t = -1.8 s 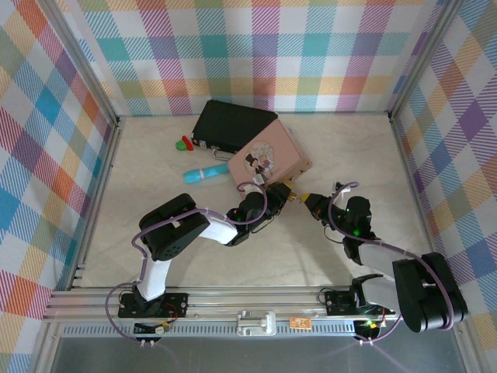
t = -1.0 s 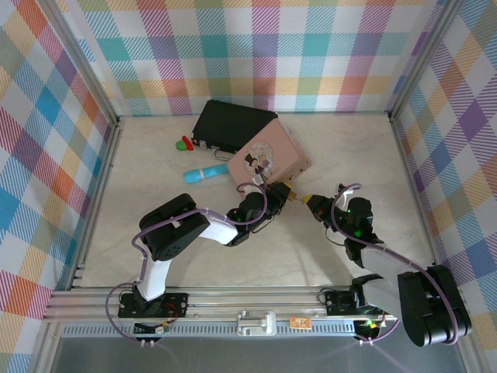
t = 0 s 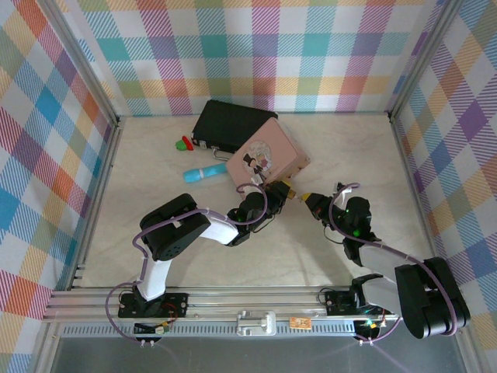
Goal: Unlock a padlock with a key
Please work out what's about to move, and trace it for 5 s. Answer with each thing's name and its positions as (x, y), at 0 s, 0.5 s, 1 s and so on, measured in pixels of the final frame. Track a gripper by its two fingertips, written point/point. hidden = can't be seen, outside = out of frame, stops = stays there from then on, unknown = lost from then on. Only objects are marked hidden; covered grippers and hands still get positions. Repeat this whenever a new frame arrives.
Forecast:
pink case with cartoon couple: (268, 159) (268, 158) (269, 157) (273, 154) (278, 154) (285, 158) (299, 162) (303, 166) stops
brass padlock: (289, 191) (289, 191) (290, 190) (293, 186) (296, 186) (302, 192) (311, 196) (311, 202) (312, 205) stops
small silver key: (299, 197) (296, 196) (297, 196) (299, 193) (303, 194) (308, 199) (317, 204) (318, 208) stops
robot's left gripper: (290, 185)/(291, 184) (290, 185)/(290, 183) (291, 184)/(292, 183) (296, 180)/(296, 178) (298, 180)/(299, 179) (305, 185)/(306, 184) (316, 188)/(317, 187) (318, 197)/(319, 197) (311, 196)/(318, 194) (291, 194)/(301, 191) (296, 204)/(306, 203)
robot's right gripper: (307, 194)/(307, 194) (302, 193)/(302, 194) (301, 192)/(302, 192) (304, 189)/(304, 189) (307, 192)/(307, 192) (313, 197)/(313, 197) (321, 201)/(321, 201) (321, 212)/(321, 212) (325, 211)/(325, 211) (325, 197)/(332, 201) (308, 192)/(318, 196)

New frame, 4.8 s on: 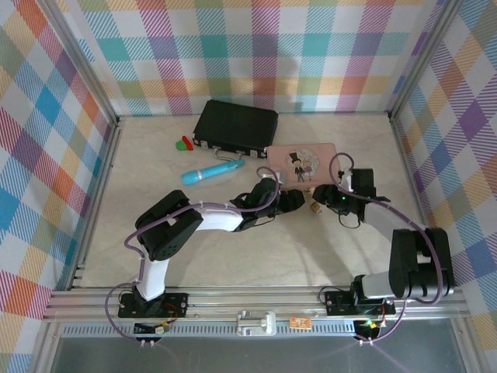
pink case with cartoon couple: (304, 170) (304, 168) (304, 167) (304, 166) (303, 165) (304, 160) (304, 156) (305, 156) (307, 157) (309, 157) (315, 163)
brass padlock: (315, 205) hidden hidden hidden (308, 200) (308, 195) (309, 190) (309, 190) (310, 190) (310, 190) (314, 189)
small silver key: (319, 212) hidden hidden hidden (311, 207) (313, 203) (313, 199) (313, 198) (314, 198) stops
robot's left gripper: (296, 198)/(305, 197) (292, 206)/(304, 205) (300, 197)/(312, 197) (306, 195)/(313, 195) (310, 195)/(312, 195) (312, 184)/(313, 183) (313, 183)/(314, 182) (313, 182)/(314, 181) (313, 182)/(314, 180) (312, 182)/(313, 181) (321, 178)/(322, 177)
robot's right gripper: (316, 194)/(327, 200) (302, 189)/(311, 194) (318, 184)/(330, 189) (323, 188)/(335, 194) (324, 200)/(335, 207) (320, 210)/(323, 215) (319, 196)/(321, 200) (316, 195)/(318, 198) (315, 193)/(316, 195) (317, 194)/(317, 194) (326, 193)/(326, 193)

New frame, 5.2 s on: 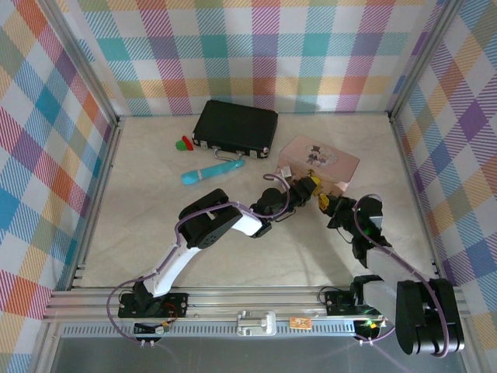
pink case with cartoon couple: (318, 167) (318, 166) (317, 168) (316, 169) (316, 165) (317, 160) (317, 155) stops
brass padlock: (316, 189) (315, 194) (311, 202) (304, 204) (307, 200) (309, 196) stops
small silver key: (319, 196) (318, 202) (312, 209) (304, 212) (305, 208) (307, 204) (309, 200) (310, 200) (311, 201) (313, 201) (308, 200)
robot's left gripper: (320, 180)/(321, 179) (317, 185)/(318, 184) (312, 193)/(314, 192) (301, 196)/(309, 193) (273, 191)/(282, 187) (262, 187)/(272, 184) (258, 186)/(268, 183) (240, 186)/(250, 182) (237, 185)/(246, 181) stops
robot's right gripper: (326, 196)/(326, 196) (330, 189)/(331, 197) (328, 192)/(340, 204) (325, 187)/(342, 195) (307, 201)/(324, 206) (310, 183)/(333, 185) (310, 174)/(332, 173) (298, 187)/(313, 184) (306, 189)/(317, 186) (313, 188)/(317, 187) (312, 188)/(313, 188)

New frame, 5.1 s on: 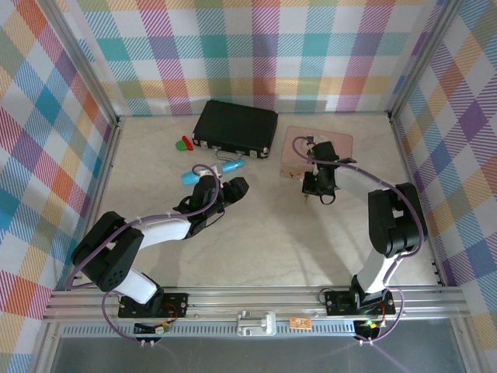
pink case with cartoon couple: (316, 155) (317, 155) (317, 155) (317, 154) (316, 153) (314, 154) (309, 153) stops
robot's left gripper: (236, 184)/(246, 179) (240, 181)/(249, 177) (253, 180)/(262, 177) (244, 181)/(253, 178) (241, 180)/(250, 177) (240, 180)/(249, 177) (241, 177)/(250, 175) (249, 181)/(256, 177) (265, 179)/(271, 175) (286, 171)/(291, 169) (294, 167)/(295, 166)
robot's right gripper: (312, 189)/(313, 189) (310, 189)/(319, 191) (302, 183)/(316, 184) (301, 188)/(314, 187) (302, 184)/(314, 182) (306, 189)/(312, 186) (299, 185)/(304, 180) (296, 181)/(300, 176) stops

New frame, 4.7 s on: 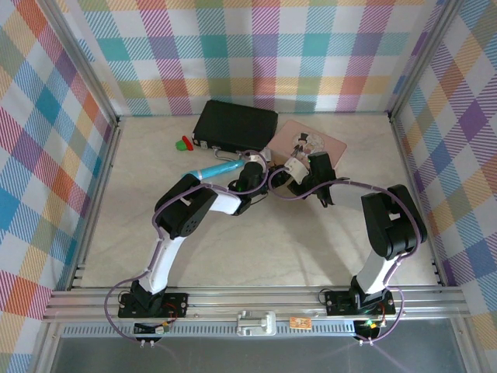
pink case with cartoon couple: (307, 154) (308, 155) (310, 156) (310, 157) (307, 156) (307, 156) (313, 159) (320, 163) stops
brass padlock: hidden hidden hidden hidden (294, 177) (289, 178) (278, 182) (272, 190) (268, 206) (264, 212) (266, 210)
small silver key: hidden hidden hidden hidden (299, 184) (295, 184) (285, 188) (276, 198) (271, 215) (269, 220) (269, 220)
robot's left gripper: (289, 169)/(294, 168) (294, 167)/(295, 167) (293, 166)/(294, 166) (290, 165)/(290, 165) (284, 165)/(284, 165) (275, 171)/(275, 170) (266, 174)/(267, 174) (267, 172)/(268, 172) (268, 195)/(268, 195) (260, 195)/(276, 195) (215, 166)/(243, 166)
robot's right gripper: (293, 182)/(297, 177) (294, 182)/(298, 177) (295, 182)/(299, 178) (294, 178)/(304, 170) (316, 160)/(331, 159) (326, 157)/(342, 159) (342, 165)/(357, 169) (339, 165)/(367, 169) (330, 182)/(357, 181) (327, 178)/(354, 175) (324, 179)/(351, 175)

